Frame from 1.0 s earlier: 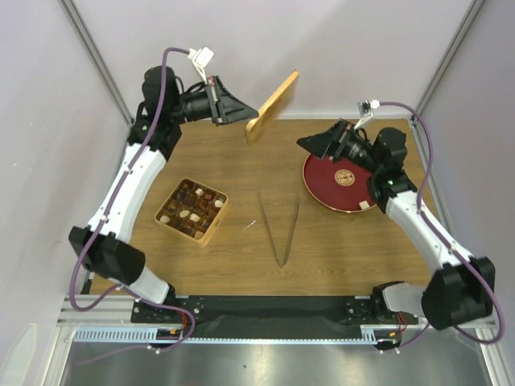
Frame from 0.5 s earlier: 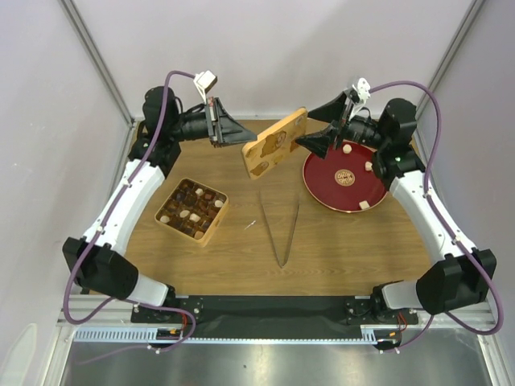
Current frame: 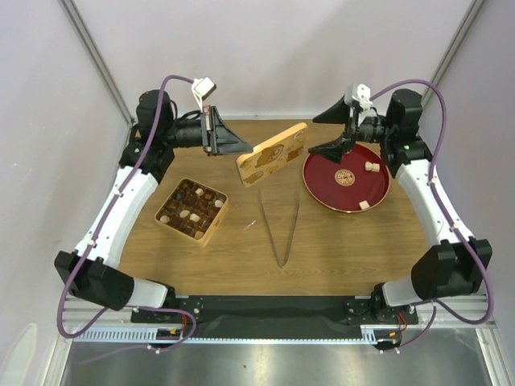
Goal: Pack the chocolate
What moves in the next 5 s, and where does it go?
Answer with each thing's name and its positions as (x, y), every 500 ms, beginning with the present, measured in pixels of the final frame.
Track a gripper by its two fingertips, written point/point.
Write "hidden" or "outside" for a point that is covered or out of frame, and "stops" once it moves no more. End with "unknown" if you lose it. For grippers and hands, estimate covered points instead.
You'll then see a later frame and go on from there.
yellow tin lid with bear print: (272, 154) (273, 160) (272, 170) (248, 181) (203, 194) (183, 192) (188, 198) (188, 204) (188, 207) stops
robot's left gripper: (253, 149)/(253, 149) (253, 154)/(253, 154) (256, 151)/(256, 151) (236, 114)/(238, 108) (137, 133)/(156, 114) (116, 174)/(139, 153) (145, 198)/(166, 179) (148, 197)/(168, 179) (154, 201)/(173, 184) (162, 203)/(180, 186) (163, 204)/(181, 187)
robot's right gripper: (308, 149)/(313, 121) (297, 162)/(294, 136) (292, 162)/(291, 159) (270, 174)/(270, 171) (215, 182)/(217, 182) (198, 184)/(199, 185) (206, 192)/(207, 193) (204, 197)/(205, 199) (204, 199)/(205, 201) (207, 200)/(209, 204) (210, 193)/(214, 198)

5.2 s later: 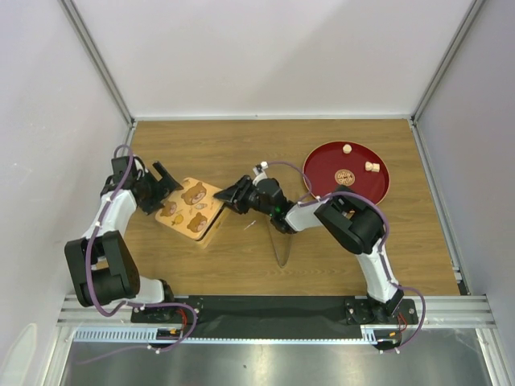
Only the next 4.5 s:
robot's left gripper: (164, 205)/(182, 188) (167, 205)/(185, 188) (151, 191)/(169, 176) (161, 202)/(177, 192) (161, 202)/(177, 192) (167, 196)/(170, 194) (166, 200)/(171, 197) (169, 149)/(194, 142) (195, 173)/(215, 187) (199, 182)/(218, 194)
robot's right gripper: (215, 195)/(219, 200) (230, 193)/(234, 196) (200, 197)/(202, 197) (208, 217)/(208, 217) (209, 216)/(210, 217) (201, 213)/(202, 214) (203, 211)/(204, 211) (234, 167)/(256, 166) (296, 198)/(323, 196) (311, 200)/(340, 199)

